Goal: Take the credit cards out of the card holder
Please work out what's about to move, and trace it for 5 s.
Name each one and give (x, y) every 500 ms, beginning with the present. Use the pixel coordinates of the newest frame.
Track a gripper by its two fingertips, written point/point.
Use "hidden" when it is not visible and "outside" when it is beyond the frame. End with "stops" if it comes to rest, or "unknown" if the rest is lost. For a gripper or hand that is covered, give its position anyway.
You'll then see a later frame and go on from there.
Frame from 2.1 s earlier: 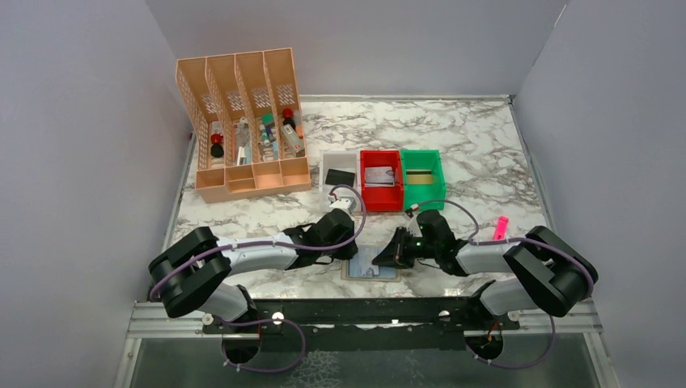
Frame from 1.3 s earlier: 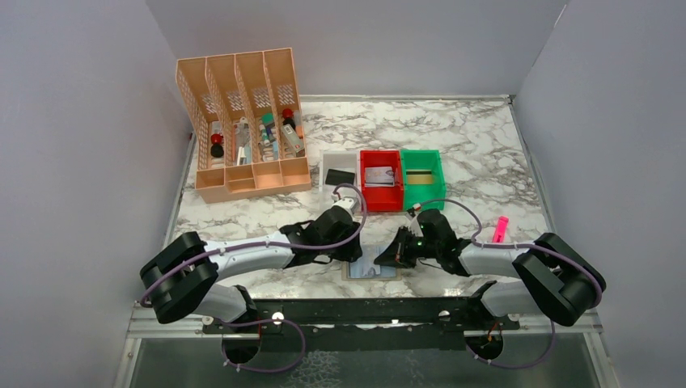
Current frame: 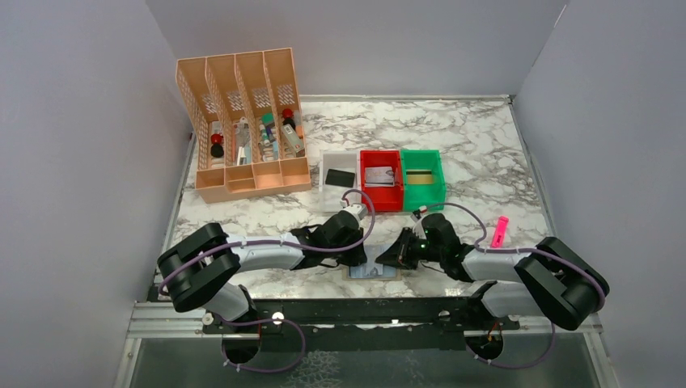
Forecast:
silver credit card: (374, 262) (384, 247) (387, 208) (383, 190) (375, 178) hidden hidden hidden hidden (379, 174) (379, 174)
robot's left gripper: (364, 260)/(366, 260) (357, 256)/(360, 256) (327, 227)/(352, 232) (281, 201)/(312, 200) (263, 199)/(296, 198) (263, 203)/(296, 203) stops
robot's right gripper: (378, 260)/(379, 260) (388, 244)/(388, 244) (395, 210)/(395, 210) (389, 186)/(389, 186) (384, 179)/(384, 179) (379, 168)/(379, 168) (378, 169)/(378, 169) (378, 174)/(379, 170) (378, 175)/(380, 169) (377, 157)/(389, 149) (375, 226)/(385, 224)

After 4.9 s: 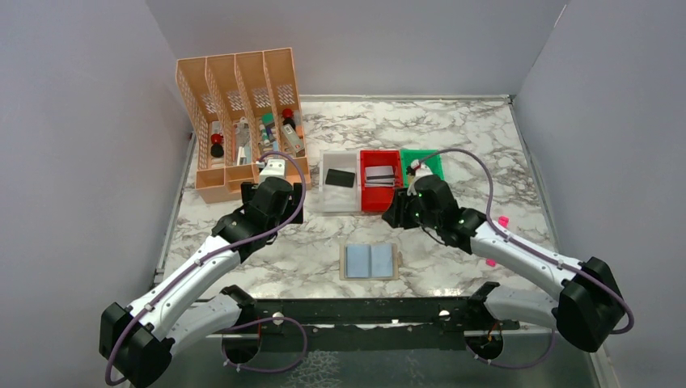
robot's left gripper: (262, 205)/(295, 206) (262, 206)/(295, 207) (262, 207)/(295, 208) (262, 207)/(294, 208) (262, 207)/(295, 208) (262, 207)/(295, 208) (262, 207)/(295, 208) (262, 207)/(295, 208) (262, 207)/(295, 208) (263, 208)/(295, 209) (284, 210)/(315, 210)
robot's right gripper: (382, 216)/(392, 215) (367, 244)/(379, 242) (356, 260)/(372, 256) (351, 262)/(369, 257) (357, 256)/(361, 255) (358, 255)/(373, 250) (347, 260)/(363, 255) (345, 262)/(361, 256) (348, 258)/(355, 256) (353, 257)/(353, 257) (352, 249)/(352, 249)

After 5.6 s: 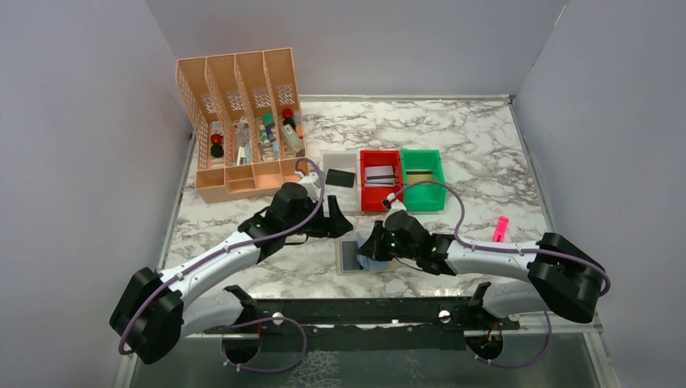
robot's left gripper: (335, 225)/(353, 227) (357, 243)/(364, 244) (361, 249)/(365, 250) (357, 248)/(362, 249) (351, 242)/(355, 243) (347, 240)/(352, 241) (333, 237)/(343, 237) (347, 249)/(355, 250) stops
robot's right gripper: (360, 250)/(360, 250) (372, 249)/(372, 249) (386, 251)/(390, 252) (386, 237)/(392, 238) (382, 255)/(385, 256) (377, 252)/(383, 252) (361, 256)/(368, 255) (361, 255)/(368, 254) (365, 255)/(368, 255) stops

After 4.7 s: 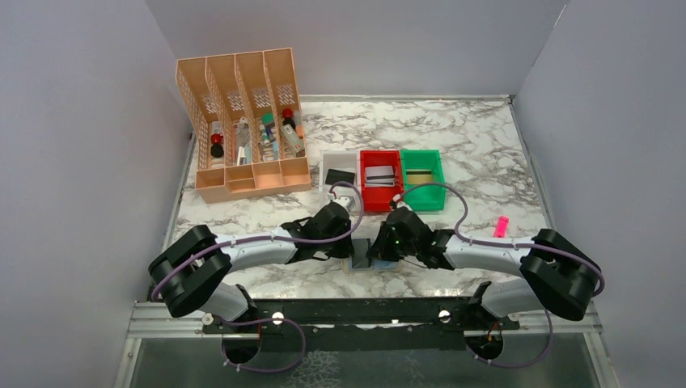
black credit card: (361, 253) (363, 253) (364, 252) (367, 253) (369, 253) (369, 253) (370, 253) (370, 253) (372, 251) (378, 245) (383, 233)
robot's left gripper: (352, 251)/(353, 251) (353, 250)/(353, 250) (353, 249)/(353, 249) (354, 249)/(354, 249) (354, 248)/(354, 248) (348, 248)/(351, 249) (360, 251)/(364, 252) (362, 251)/(363, 252) (362, 251)/(363, 251) (358, 250)/(359, 250) (339, 236)/(356, 241)
robot's right gripper: (369, 253)/(370, 253) (368, 255)/(369, 255) (371, 253)/(371, 253) (375, 254)/(376, 254) (376, 253)/(380, 254) (376, 253)/(376, 254) (376, 253)/(376, 253) (372, 253)/(374, 254) (376, 251)/(376, 251) (382, 248)/(382, 248) (388, 233)/(388, 233)

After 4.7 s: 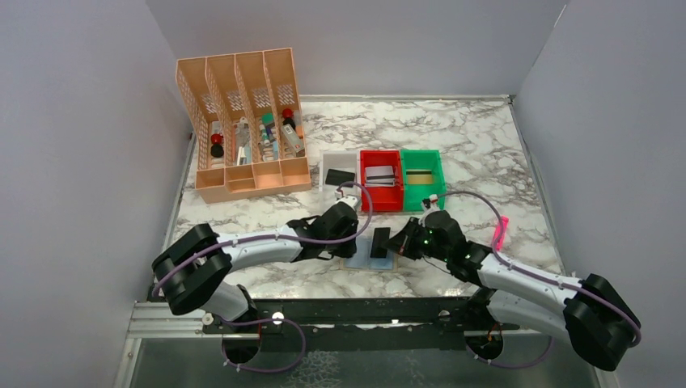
black credit card: (381, 242) (385, 226) (368, 206) hidden hidden hidden hidden hidden hidden (340, 178) (340, 178)
robot's left gripper: (351, 249)/(356, 250) (318, 222)/(347, 226) (274, 200)/(307, 198) (264, 204)/(297, 203) (259, 205)/(293, 204) (243, 203)/(277, 196) stops
robot's right gripper: (384, 244)/(384, 244) (388, 229)/(388, 229) (371, 209)/(371, 209) (338, 170)/(338, 170) (342, 170)/(342, 170) (344, 180)/(344, 180) (341, 181)/(342, 177) (339, 173)/(344, 165) (357, 218)/(367, 214) (353, 254)/(365, 250) (347, 254)/(362, 249)

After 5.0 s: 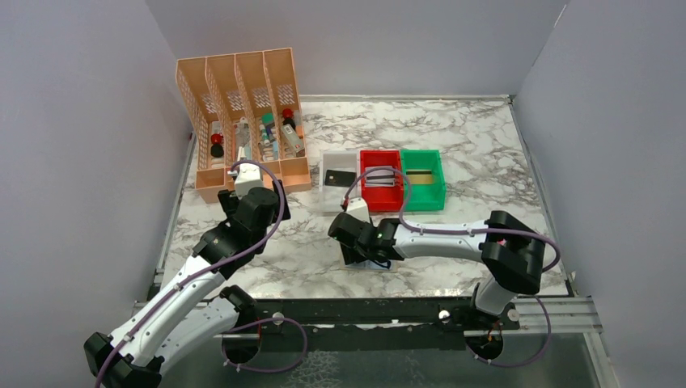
robot's right gripper: (347, 254)/(362, 249) (347, 253)/(357, 250) (352, 250)/(352, 250) (362, 248)/(362, 248) (381, 248)/(384, 248) (390, 237)/(400, 237) (354, 245)/(368, 241) (345, 247)/(362, 239) (351, 257)/(364, 251) (348, 260)/(364, 252) (349, 262)/(361, 256)

